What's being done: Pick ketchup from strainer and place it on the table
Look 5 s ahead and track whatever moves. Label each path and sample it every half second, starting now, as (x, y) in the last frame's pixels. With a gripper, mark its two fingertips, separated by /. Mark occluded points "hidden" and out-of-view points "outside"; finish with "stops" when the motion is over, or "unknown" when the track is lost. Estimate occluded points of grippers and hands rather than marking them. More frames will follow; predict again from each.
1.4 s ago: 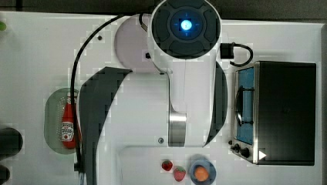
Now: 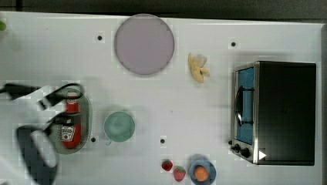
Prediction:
red ketchup bottle: (71, 122) (71, 122) (71, 122) (71, 122) (71, 122) (57, 118) (41, 108) (64, 82) (121, 59) hidden (184, 85)
gripper: (72, 116)/(42, 112) (47, 127)/(17, 129) (71, 126)/(46, 126) (78, 132)/(56, 131) (77, 132)/(62, 131) (69, 134)/(53, 133) (40, 123)/(20, 118) (54, 102)/(34, 94) (132, 73)/(116, 62) (189, 81)/(173, 70) (177, 96)/(163, 89)

